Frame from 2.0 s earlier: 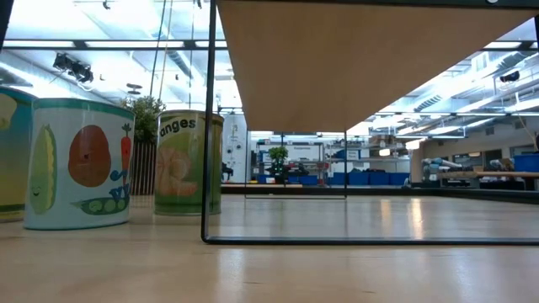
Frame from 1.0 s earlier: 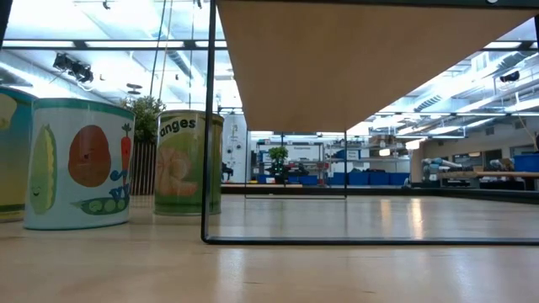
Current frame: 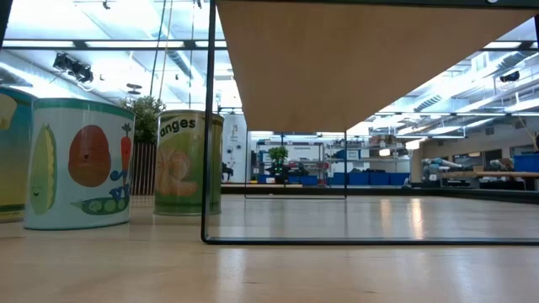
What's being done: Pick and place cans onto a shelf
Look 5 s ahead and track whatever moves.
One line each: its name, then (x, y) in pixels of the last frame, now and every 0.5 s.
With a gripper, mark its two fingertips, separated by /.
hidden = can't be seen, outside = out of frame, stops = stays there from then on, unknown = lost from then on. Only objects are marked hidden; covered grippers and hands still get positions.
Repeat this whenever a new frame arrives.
black robot gripper: outside outside outside outside (231, 35)/(221, 38) outside outside outside (171, 72)/(158, 56) (155, 137)/(150, 124) (169, 138)/(156, 127)

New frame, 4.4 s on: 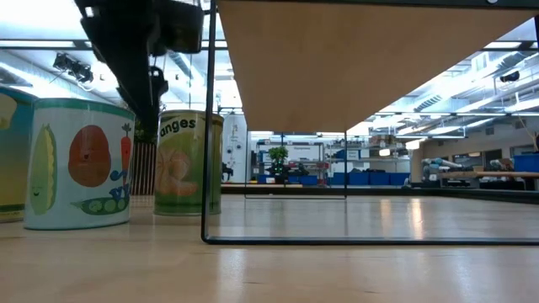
green oranges can: (189, 162) (189, 162) (190, 162) (191, 162) (174, 89) hidden hidden hidden hidden hidden hidden
black robot gripper: (152, 137)/(148, 123) (166, 138)/(155, 126) (179, 139)/(161, 129) (193, 140)/(168, 132) (172, 56)/(141, 67) outside outside outside outside outside outside

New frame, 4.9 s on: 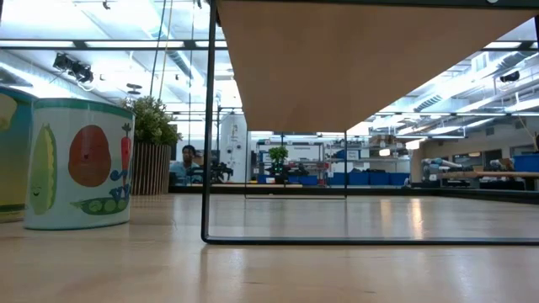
black robot gripper: outside outside outside outside outside outside outside (147, 42)/(141, 35) (47, 74)/(53, 70) (13, 96)/(25, 102) (0, 108)/(14, 114)

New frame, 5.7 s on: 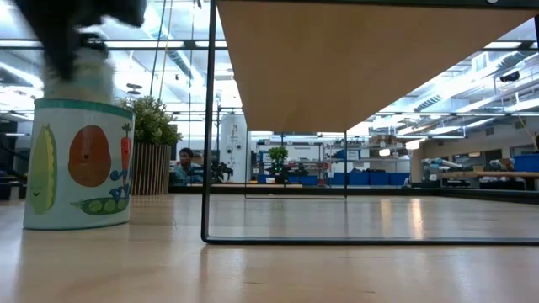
yellow and teal can: (77, 106) (206, 52) hidden hidden hidden hidden hidden hidden hidden hidden hidden
black robot gripper: (67, 82)/(91, 74) (206, 32)/(185, 40) (237, 49)/(226, 52) outside outside outside outside (246, 66)/(236, 69) (248, 64)/(237, 67) outside outside

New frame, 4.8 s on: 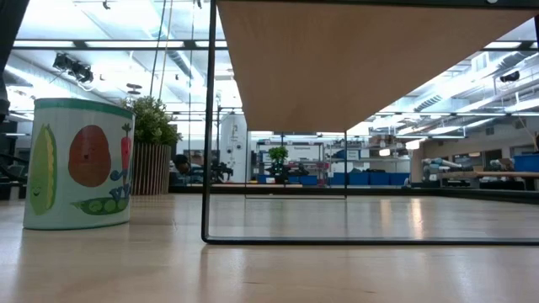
black robot gripper: outside outside (217, 27)/(208, 31) outside outside outside outside outside outside outside (148, 47)/(131, 49)

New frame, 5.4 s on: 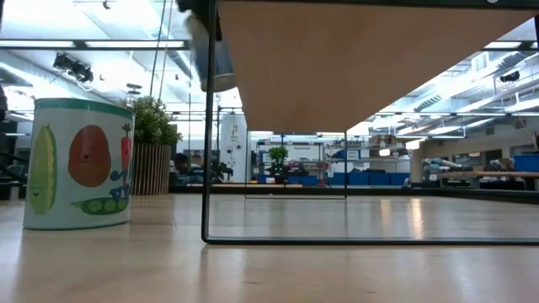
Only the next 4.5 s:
black robot gripper: (220, 41)/(202, 44) outside outside outside outside outside (251, 84)/(239, 87) outside outside outside

